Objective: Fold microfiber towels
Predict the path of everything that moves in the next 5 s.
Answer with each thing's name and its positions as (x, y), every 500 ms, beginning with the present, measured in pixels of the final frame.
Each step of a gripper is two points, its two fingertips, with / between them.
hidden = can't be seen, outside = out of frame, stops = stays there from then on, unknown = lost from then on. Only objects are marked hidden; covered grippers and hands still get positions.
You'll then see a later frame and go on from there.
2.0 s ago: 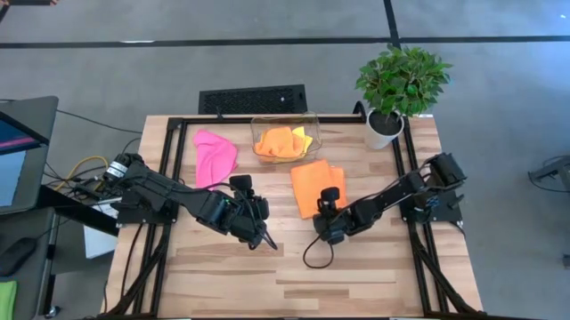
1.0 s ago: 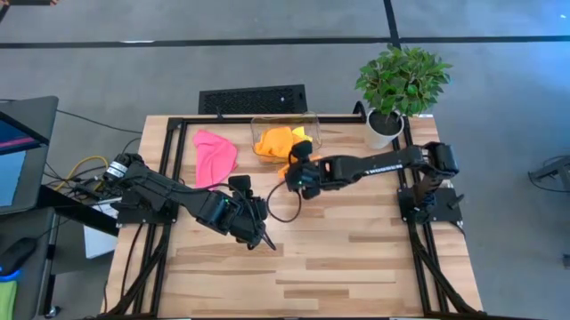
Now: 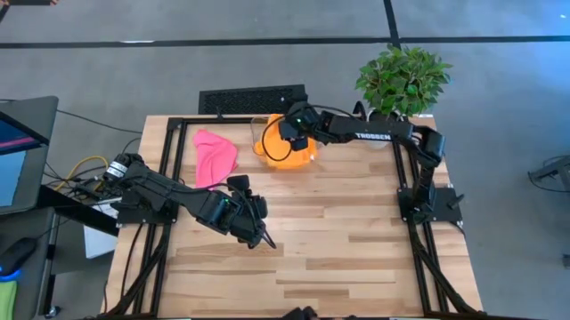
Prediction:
pink microfiber towel: (215, 161) (215, 161) (215, 161) (215, 161) (215, 161) (215, 161) (215, 161) (215, 161) (215, 161) (215, 161) (226, 173)
robot's left gripper: (255, 198)/(257, 209) (255, 198)/(257, 209) (255, 198)/(257, 209) (255, 198)/(257, 209) (255, 198)/(257, 209) (255, 198)/(257, 209) (253, 198)/(256, 208) (230, 187)/(235, 196) (209, 194)/(216, 201) (203, 190)/(210, 195) (225, 202)/(230, 209)
robot's right gripper: (286, 118)/(286, 118) (284, 116)/(284, 116) (284, 117)/(284, 113) (285, 126)/(284, 114) (284, 143)/(283, 133) (287, 143)/(285, 135) (286, 137)/(285, 130) (295, 148)/(293, 140) (312, 202)/(307, 194) (311, 219)/(306, 211) (310, 220)/(306, 211)

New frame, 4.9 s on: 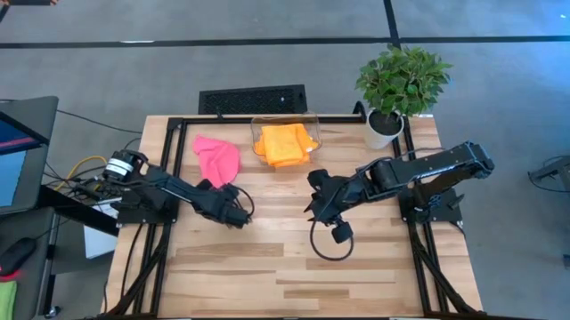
pink microfiber towel: (219, 165) (251, 203) (253, 208) stops
robot's left gripper: (218, 197)/(224, 203) (252, 232)/(255, 240) (254, 252)/(255, 262) (236, 255)/(238, 266) stops
robot's right gripper: (309, 220)/(306, 211) (310, 218)/(306, 210) (306, 221)/(303, 212) (285, 252)/(281, 244) (273, 257)/(270, 249) (270, 263)/(266, 256) (264, 260)/(261, 252) (268, 262)/(266, 254) (270, 261)/(268, 253) (272, 257)/(271, 250) (274, 250)/(274, 243)

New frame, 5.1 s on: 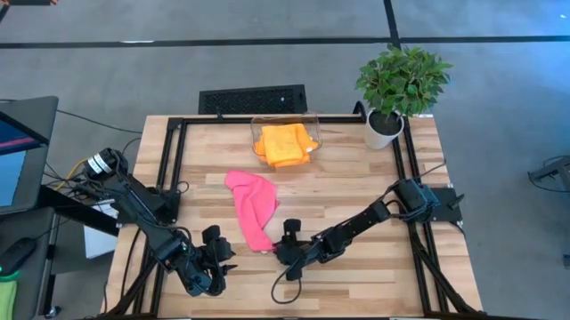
pink microfiber towel: (253, 207) (255, 207) (261, 211) (275, 220) (278, 226) (279, 226) (280, 226) (280, 224) (282, 222) (285, 224) (289, 230)
robot's left gripper: (236, 255)/(237, 265) (236, 254)/(238, 265) (243, 242)/(246, 252) (249, 239)/(252, 249) (247, 221)/(253, 227) (245, 220)/(252, 225) (248, 219)/(253, 224) (248, 218)/(249, 219) (243, 201)/(243, 201) (250, 214)/(250, 214) (252, 227)/(252, 227)
robot's right gripper: (274, 250)/(274, 243) (276, 245)/(276, 244) (279, 229)/(279, 228) (289, 206)/(289, 206) (291, 214)/(291, 213) (291, 214)/(291, 213) (292, 214)/(292, 213) (302, 212)/(302, 212) (322, 214)/(322, 214) (313, 223)/(314, 215) (286, 224)/(284, 210)

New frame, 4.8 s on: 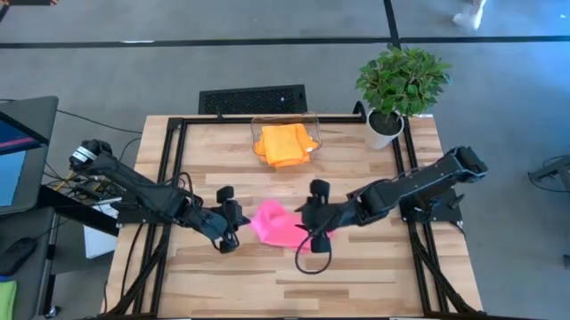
robot's left gripper: (250, 221)/(250, 221) (252, 231)/(252, 231) (245, 231)/(245, 231) (244, 231)/(244, 231) (240, 224)/(240, 224) (240, 225)/(240, 225) (242, 218)/(242, 218) (240, 211)/(240, 211) (235, 205)/(235, 205) stops
robot's right gripper: (297, 224)/(297, 210) (272, 217)/(270, 204) (259, 225)/(253, 214) (254, 226)/(247, 216) (259, 226)/(252, 218) (250, 218)/(243, 210) (251, 225)/(243, 218) (254, 228)/(246, 221) (262, 230)/(254, 223) (272, 224)/(265, 218) (280, 219)/(273, 213)

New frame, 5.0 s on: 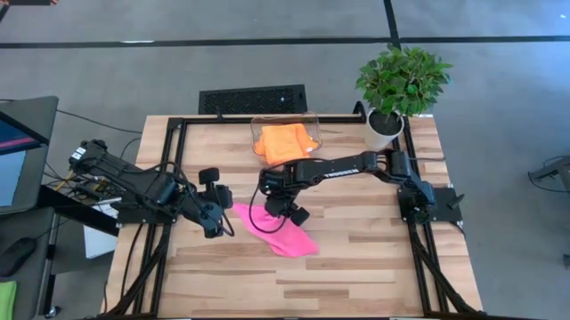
pink microfiber towel: (278, 230) (279, 228) (275, 227) (276, 223) (277, 211) (280, 183) (285, 172) (288, 180) (287, 210) (287, 221) (287, 220)
robot's left gripper: (232, 203)/(232, 203) (232, 203)/(232, 203) (232, 204)/(232, 204) (232, 203)/(232, 203) (235, 190)/(235, 190) (241, 170)/(241, 170) (246, 149)/(246, 149) (249, 167)/(249, 167) (245, 216)/(245, 216) (241, 239)/(241, 239) (244, 218)/(244, 218)
robot's right gripper: (280, 218)/(274, 212) (284, 212)/(279, 207) (288, 208)/(285, 203) (284, 199)/(284, 198) (292, 181)/(292, 181) (319, 167)/(319, 166) (328, 156)/(328, 156) (330, 171)/(330, 171) (326, 221)/(326, 220) (325, 239)/(325, 239) (321, 212)/(321, 212)

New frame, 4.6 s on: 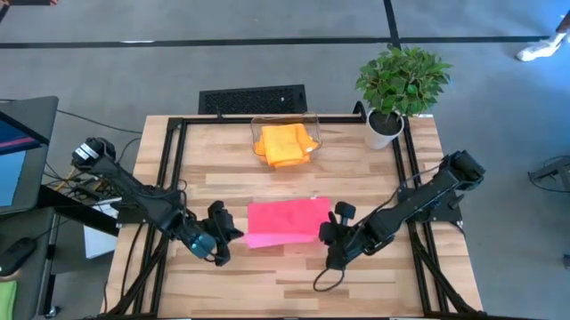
pink microfiber towel: (287, 222) (287, 220) (287, 217) (287, 214) (288, 212) (288, 212) (291, 213) (303, 212) (314, 211) (318, 210) (319, 209)
robot's left gripper: (242, 236)/(242, 236) (245, 214)/(245, 214) (247, 207)/(247, 207) (247, 204)/(248, 205) (249, 214)/(250, 222) (258, 226)/(258, 234) (259, 224)/(259, 225) (286, 215)/(286, 215) (311, 209)/(311, 209) (321, 205)/(321, 205) (329, 201)/(329, 202)
robot's right gripper: (324, 236)/(324, 235) (321, 207)/(322, 207) (322, 201)/(322, 200) (320, 203)/(322, 199) (319, 219)/(320, 208) (317, 226)/(318, 215) (317, 226)/(318, 216) (326, 214)/(327, 204) (336, 210)/(337, 199) stops

